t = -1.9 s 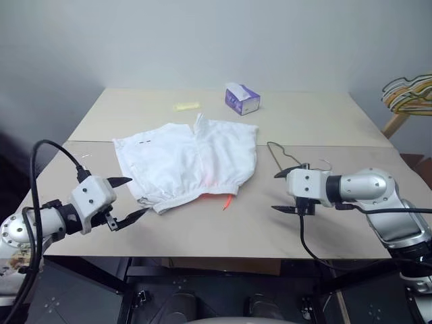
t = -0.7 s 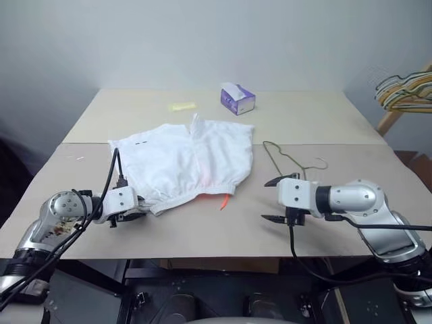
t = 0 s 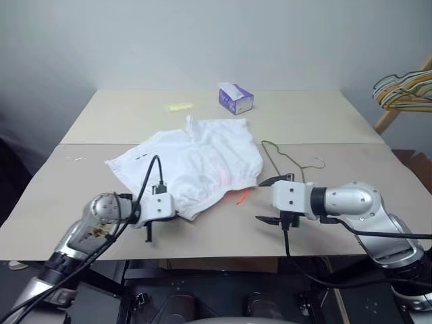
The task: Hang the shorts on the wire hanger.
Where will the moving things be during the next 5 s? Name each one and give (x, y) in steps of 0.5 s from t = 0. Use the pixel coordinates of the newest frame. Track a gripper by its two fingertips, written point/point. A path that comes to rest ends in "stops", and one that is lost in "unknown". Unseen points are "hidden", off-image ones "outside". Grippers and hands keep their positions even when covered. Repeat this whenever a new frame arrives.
white shorts: (192, 165) (188, 166) (186, 167) (187, 167) (195, 169) (201, 170) (194, 168) (186, 173) (183, 182) (180, 192) (179, 194)
green wire hanger: (288, 167) (282, 168) (279, 169) (279, 169) (278, 169) (278, 169) (274, 169) stops
left gripper: (178, 213)/(180, 216) (170, 200)/(172, 218) (146, 188)/(151, 217) (132, 191)/(138, 219) (127, 188)/(132, 214) (132, 196)/(133, 207) (128, 212)/(128, 215) (120, 229)/(120, 235) (121, 238)/(118, 252) (121, 247)/(116, 269) (135, 193)/(141, 225)
right gripper: (258, 186)/(254, 217) (232, 188)/(229, 220) (196, 192)/(193, 218) (194, 205)/(193, 215) (222, 209)/(221, 213) (240, 205)/(239, 209) (233, 191)/(232, 195) (230, 185)/(231, 191) (239, 195)/(244, 208) (249, 206)/(257, 224) (266, 162)/(259, 180)

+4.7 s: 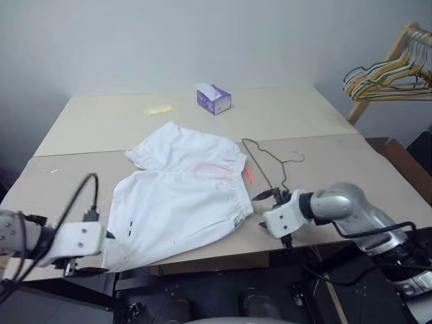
green wire hanger: (273, 168) (273, 168) (273, 168) (269, 163) (242, 130) (215, 98) (195, 95) (194, 99) (178, 108) (159, 90) (167, 93)
left gripper: (115, 238)/(110, 270) (144, 177)/(154, 210) (153, 177)/(162, 210) (160, 171)/(168, 202) (177, 136)/(182, 155) (193, 101)/(195, 107) (199, 98)/(201, 101) (197, 103)/(199, 105) (178, 107)/(180, 109) (150, 95)/(152, 99) (158, 96)/(160, 99)
right gripper: (252, 200)/(259, 224) (270, 155)/(258, 169) (264, 175)/(255, 184) (259, 176)/(257, 178) (243, 159)/(241, 161) (227, 142)/(225, 144) (217, 142)/(215, 145) (219, 142)/(215, 146) (248, 131)/(229, 158) (234, 165)/(231, 180) (215, 168)/(212, 182)

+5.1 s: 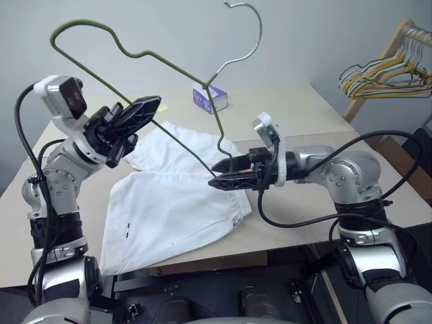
white shorts: (175, 196) (175, 196) (175, 196) (175, 196) (176, 196) (176, 195) (178, 194) (184, 191) (181, 192) (173, 200) (170, 201)
green wire hanger: (169, 93) (169, 95) (213, 56) (278, 169) (278, 176) (270, 177) (263, 175) (254, 158) (227, 149) (202, 154) (193, 160)
left gripper: (159, 96)/(161, 99) (160, 97)/(162, 100) (175, 132)/(184, 145) (173, 163)/(184, 189) (174, 168)/(184, 194) (172, 172)/(184, 198) (171, 176)/(183, 201) (170, 173)/(182, 198) (167, 151)/(178, 180) (161, 129)/(165, 161) (173, 146)/(171, 170)
right gripper: (211, 169)/(208, 183) (209, 174)/(207, 177) (224, 146)/(223, 149) (288, 209)/(287, 211) (290, 213)/(289, 216) (283, 214)/(282, 216) (276, 210)/(276, 213) (269, 194)/(268, 196) (257, 181)/(256, 184) (244, 175)/(243, 177) (240, 177)/(239, 180)

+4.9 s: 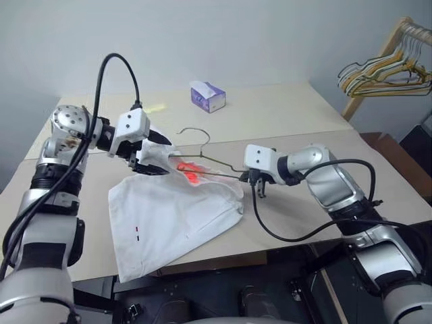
white shorts: (170, 201) (169, 201) (168, 200) (161, 199) (159, 200) (165, 199) (180, 199) (194, 198) (202, 187) (204, 184) (204, 183)
green wire hanger: (193, 160) (192, 158) (190, 155) (186, 141) (186, 140) (182, 136) (182, 142) (181, 145) (187, 137) (190, 137) (190, 134)
left gripper: (172, 144)/(169, 173) (170, 149)/(171, 165) (166, 152)/(171, 158) (161, 138)/(166, 145) (161, 137)/(166, 144) (155, 135)/(161, 141) (153, 140)/(159, 146) (153, 143)/(157, 148) (155, 130)/(161, 137) (158, 130)/(164, 138) (157, 126)/(163, 134)
right gripper: (240, 177)/(239, 180) (241, 172)/(238, 179) (242, 166)/(237, 179) (269, 159)/(252, 179) (231, 188)/(218, 198) (227, 183)/(225, 186) (241, 173)/(239, 176) (253, 160)/(252, 163) (236, 145)/(234, 148) (229, 137)/(227, 149) (230, 135)/(224, 155)

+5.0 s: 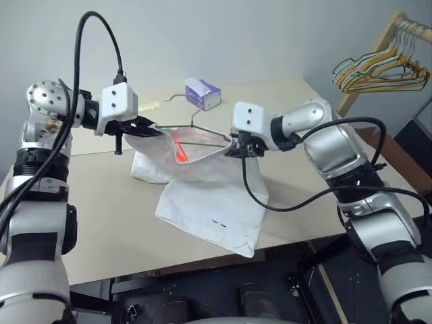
white shorts: (204, 183) (206, 186) (206, 185) (245, 172) (311, 162) (358, 157) (376, 165) (365, 166) (366, 167) (367, 172) (388, 196)
green wire hanger: (190, 134) (192, 136) (200, 133) (283, 120) (378, 125) (424, 113) hidden hidden hidden hidden hidden
left gripper: (157, 126)/(163, 134) (160, 128)/(167, 136) (161, 109)/(166, 136) (153, 107)/(167, 136) (178, 106)/(196, 136) (180, 105)/(198, 136) (179, 106)/(197, 137) (179, 104)/(196, 136) (178, 105)/(195, 137) (165, 103)/(186, 134) (136, 133)/(160, 157)
right gripper: (230, 135)/(224, 155) (224, 146)/(221, 150) (229, 151)/(228, 153) (292, 144)/(290, 147) (354, 134)/(352, 136) (391, 112)/(389, 115) outside (417, 116)/(414, 143) (422, 124)/(417, 134) outside (325, 74)/(294, 84)

